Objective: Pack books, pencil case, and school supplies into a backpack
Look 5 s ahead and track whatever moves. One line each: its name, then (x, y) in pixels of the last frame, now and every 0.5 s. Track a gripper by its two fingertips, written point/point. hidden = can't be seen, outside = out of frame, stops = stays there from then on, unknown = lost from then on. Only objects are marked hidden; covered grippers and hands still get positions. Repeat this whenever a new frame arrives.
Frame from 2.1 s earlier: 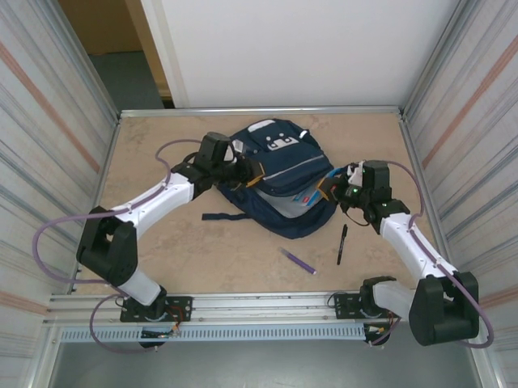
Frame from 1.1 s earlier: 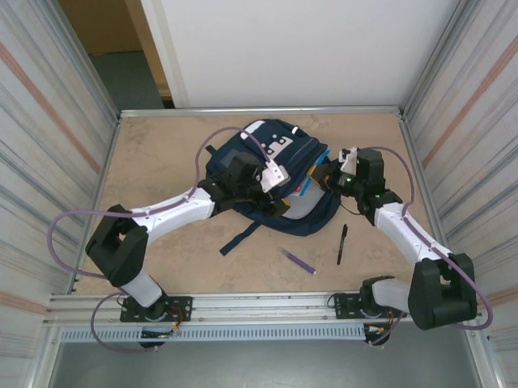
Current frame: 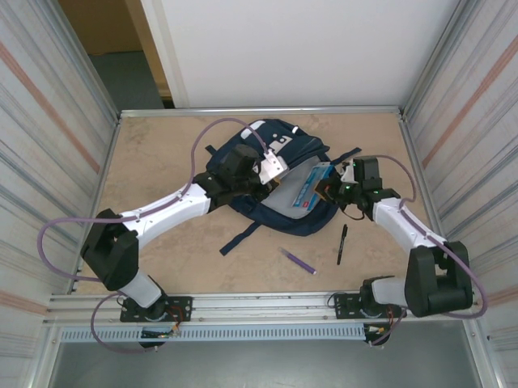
navy backpack: (275, 176) (277, 177) (278, 177) (278, 177) (278, 177) (278, 177) (278, 177) (270, 176) (249, 175) (240, 175) (241, 177)
blue book: (312, 186) (282, 175) (268, 174) (270, 173) (270, 171) hidden hidden hidden hidden hidden hidden
robot's left gripper: (279, 179)/(280, 180) (276, 167)/(278, 168) (276, 166)/(277, 168) (271, 169)/(272, 170) (271, 173)/(273, 174) (258, 181)/(272, 193) (227, 193)/(239, 186) (235, 190)/(235, 189) (222, 202)/(222, 202) (217, 200)/(217, 200) (221, 202)/(221, 202)
robot's right gripper: (315, 188)/(315, 188) (285, 176)/(285, 176) (270, 172)/(271, 175) (288, 176)/(296, 186) (322, 213)/(337, 220) (329, 204)/(345, 208) (291, 204)/(307, 204) (291, 203)/(305, 203) (267, 170)/(279, 169) (251, 198)/(265, 192) (237, 212)/(252, 206)

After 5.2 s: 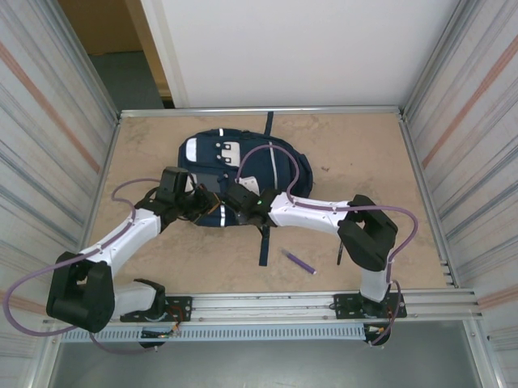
navy backpack: (241, 177) (242, 178) (243, 178) (243, 178) (243, 177) (242, 176) (239, 175) (235, 173) (237, 170) (241, 165) (241, 164)
robot's left gripper: (221, 202)/(221, 202) (222, 203)/(223, 203) (223, 204)/(223, 203) (223, 203)/(224, 203) (224, 202)/(224, 202) (224, 202)/(224, 202) (213, 201)/(214, 201) (203, 199)/(203, 199) (201, 193)/(201, 193) (197, 179)/(197, 178) (190, 174)/(197, 167)
robot's right gripper: (243, 209)/(256, 206) (240, 207)/(248, 206) (239, 211)/(249, 209) (242, 212)/(249, 210) (247, 207)/(253, 206) (251, 207)/(254, 208) (258, 208)/(259, 209) (273, 203)/(273, 204) (286, 196)/(286, 197) (295, 187)/(295, 187) (285, 193)/(285, 193)

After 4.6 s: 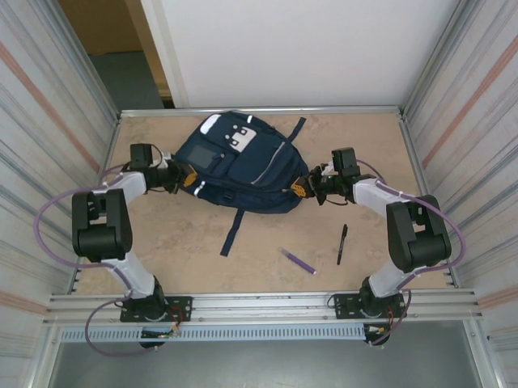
navy backpack: (241, 164) (241, 164) (241, 165) (241, 165) (242, 165) (243, 166) (240, 167) (235, 168) (227, 169) (219, 171) (212, 173)
robot's left gripper: (195, 174)/(196, 172) (207, 172)/(217, 169) (252, 191)/(256, 203) (258, 190)/(260, 203) (266, 188)/(267, 191) (263, 189)/(263, 189) (254, 194)/(254, 194) (222, 178)/(222, 178) (167, 149)/(179, 146) (191, 191)/(203, 178) (183, 208)/(198, 191)
robot's right gripper: (294, 186)/(294, 186) (284, 193)/(284, 193) (275, 179)/(275, 179) (272, 178)/(272, 178) (272, 181)/(272, 181) (286, 174)/(286, 174) (304, 161)/(304, 161) (291, 160)/(291, 160) (248, 174)/(248, 174) (221, 187)/(221, 187) (210, 197)/(210, 197)

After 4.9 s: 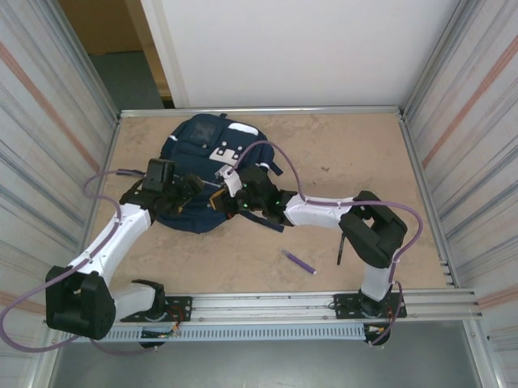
navy backpack: (212, 172) (210, 175) (206, 179) (210, 179) (210, 179) (211, 179) (213, 181) (219, 183) (224, 184) (231, 187) (235, 191)
robot's left gripper: (185, 202)/(201, 186) (185, 203)/(191, 196) (181, 198)/(182, 197) (183, 207)/(196, 197) (181, 193)/(195, 183) (174, 199)/(184, 188) (179, 190)/(179, 190) (187, 192)/(188, 191) (190, 192)/(190, 191) (194, 193)/(195, 193) (197, 192)/(198, 192)
robot's right gripper: (211, 197)/(211, 197) (204, 202)/(204, 202) (238, 184)/(238, 184) (259, 175)/(264, 173) (260, 176)/(268, 171) (262, 190)/(271, 183) (259, 193)/(270, 183) (247, 210)/(250, 195) (246, 208)/(247, 205) (244, 220)/(244, 220) (237, 233)/(237, 233)

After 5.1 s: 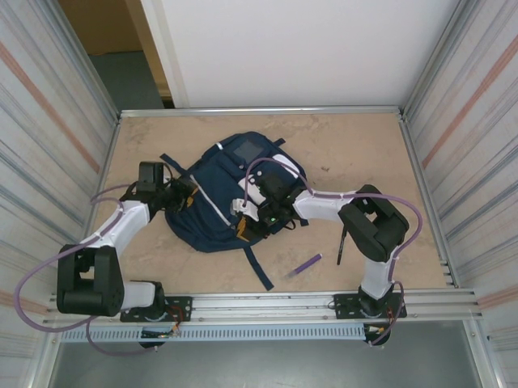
navy backpack: (236, 192) (236, 191) (236, 190) (236, 189) (237, 187) (245, 184) (259, 183) (270, 179) (275, 179) stops
robot's left gripper: (197, 195)/(199, 188) (208, 218)/(218, 212) (226, 233)/(236, 228) (228, 230)/(240, 226) (235, 225)/(236, 225) (234, 220)/(234, 220) (256, 221)/(257, 221) (249, 209)/(249, 209) (264, 219)/(264, 219) (248, 204)/(259, 208) (257, 215)/(267, 218)
robot's right gripper: (238, 234)/(238, 232) (245, 231)/(243, 219) (244, 221)/(242, 207) (239, 213)/(239, 212) (240, 209)/(240, 209) (252, 203)/(252, 202) (263, 210)/(262, 196) (268, 201)/(268, 201) (267, 212)/(267, 200) (268, 210)/(268, 209) (269, 209)/(269, 208)

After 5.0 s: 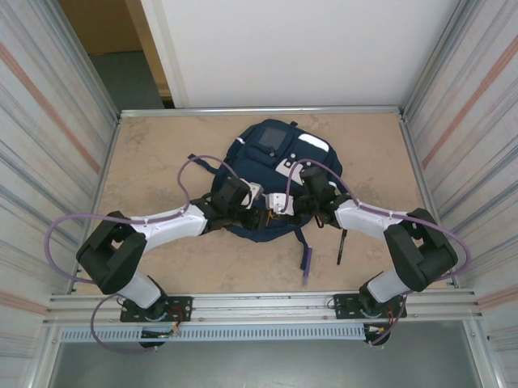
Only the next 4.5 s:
navy backpack: (276, 180) (276, 180) (274, 181) (276, 185) (278, 188) (274, 188) (269, 187) (266, 187) stops
robot's left gripper: (257, 215)/(268, 219) (260, 213)/(260, 213) (256, 210)/(257, 210) (227, 197)/(227, 197) (262, 214)/(262, 214) (237, 201)/(237, 201) (233, 202)/(233, 202) (248, 212)/(248, 212) (243, 209)/(244, 209) (241, 209)/(242, 209)
robot's right gripper: (269, 209)/(269, 208) (270, 211)/(270, 201) (262, 211)/(263, 203) (268, 205)/(268, 204) (268, 210)/(269, 199) (265, 205)/(265, 203) (266, 199)/(265, 197) (268, 212)/(266, 201) (261, 207)/(261, 206) (261, 208)/(260, 207)

